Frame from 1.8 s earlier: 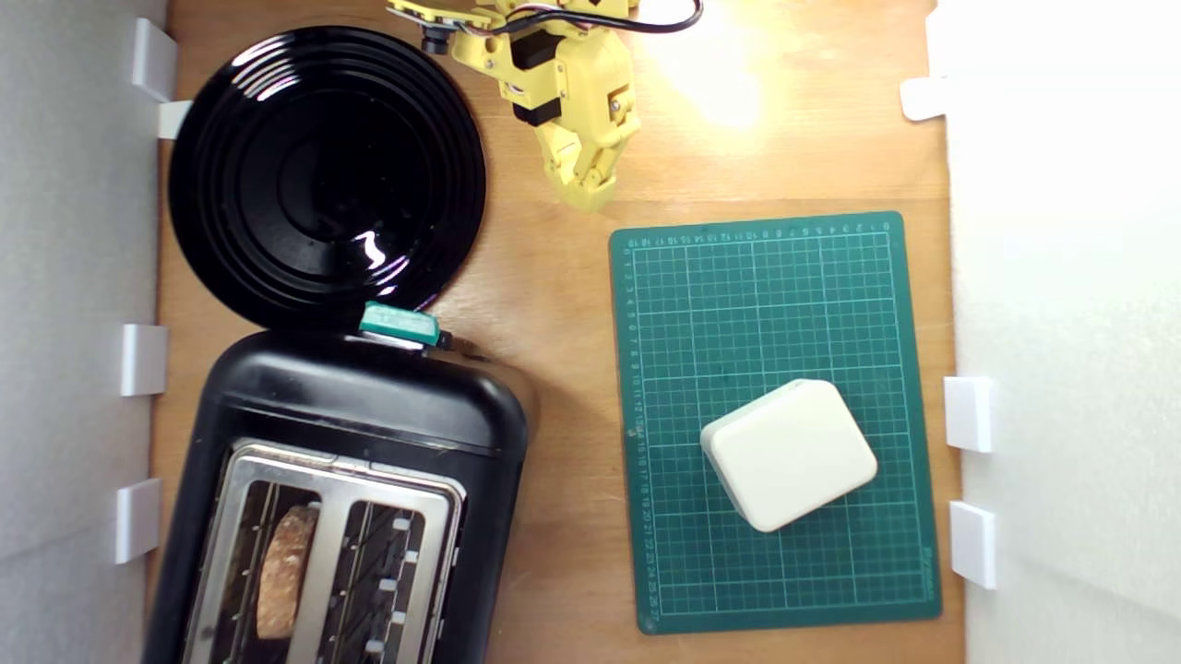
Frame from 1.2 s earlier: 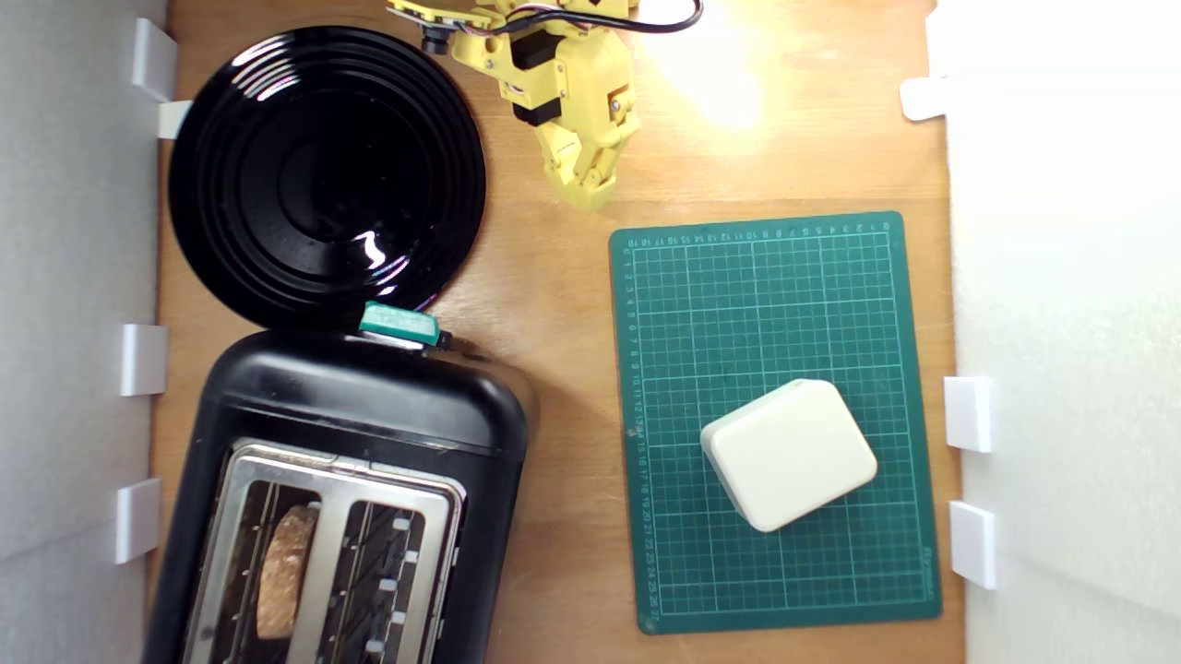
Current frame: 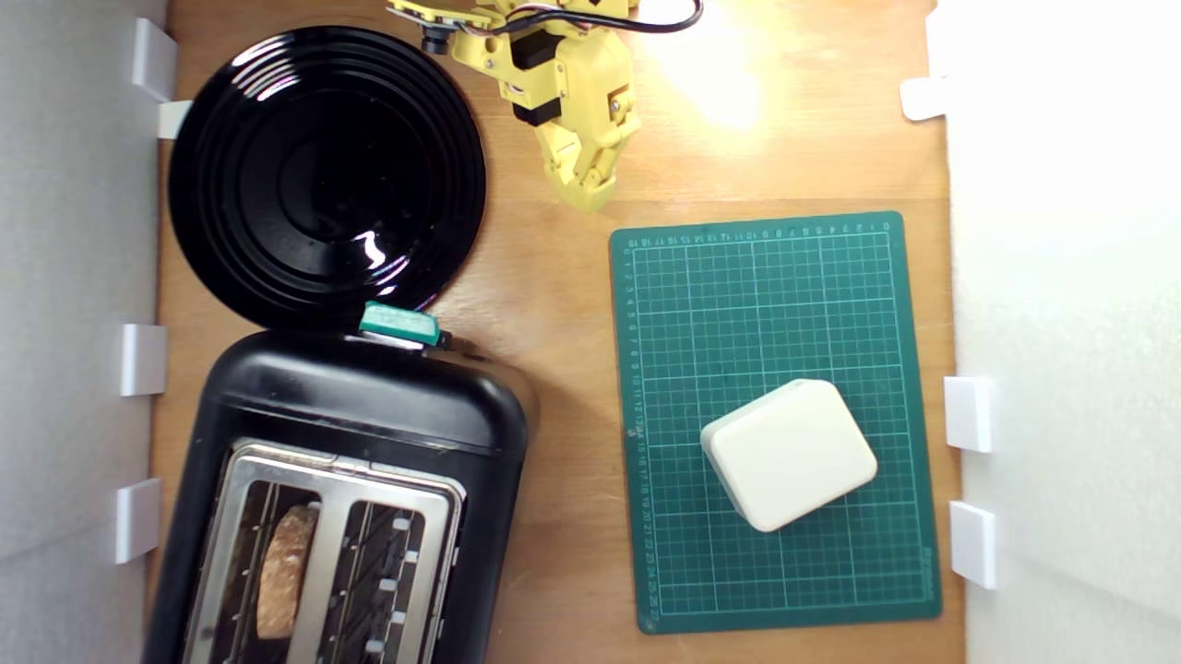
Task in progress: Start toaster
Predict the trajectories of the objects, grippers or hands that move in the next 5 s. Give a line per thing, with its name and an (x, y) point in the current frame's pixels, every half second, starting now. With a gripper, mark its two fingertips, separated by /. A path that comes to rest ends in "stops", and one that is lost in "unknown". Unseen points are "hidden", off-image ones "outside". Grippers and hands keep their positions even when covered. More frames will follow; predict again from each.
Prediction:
slice of bread: (286, 572) (286, 572) (286, 572) (286, 572) (286, 572) (286, 572) (286, 572) (286, 572) (286, 572) (300, 559) (310, 551)
yellow gripper: (579, 203)/(592, 203) (579, 201)/(592, 201) (572, 205)/(585, 205) (543, 195)/(555, 199) (479, 236)/(493, 241) (416, 276)/(432, 282) (360, 319)/(376, 326) (375, 336)/(391, 341) (391, 325)/(406, 328) (402, 326)/(417, 330) (410, 331)/(425, 335)

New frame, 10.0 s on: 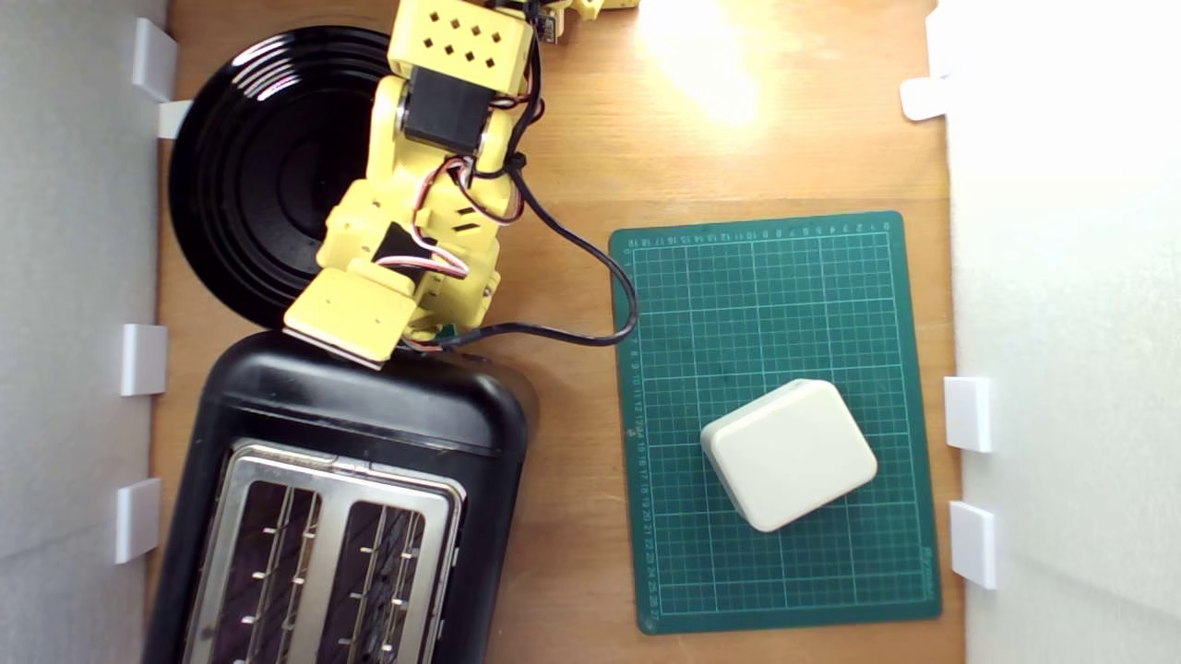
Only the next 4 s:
yellow gripper: (408, 334)/(423, 339) (420, 334)/(434, 338) (422, 336)/(437, 339) (418, 339)/(434, 342) (497, 281)/(513, 283) (551, 244)/(566, 246) (565, 232)/(579, 233) (572, 222)/(585, 222) (564, 216)/(577, 216)

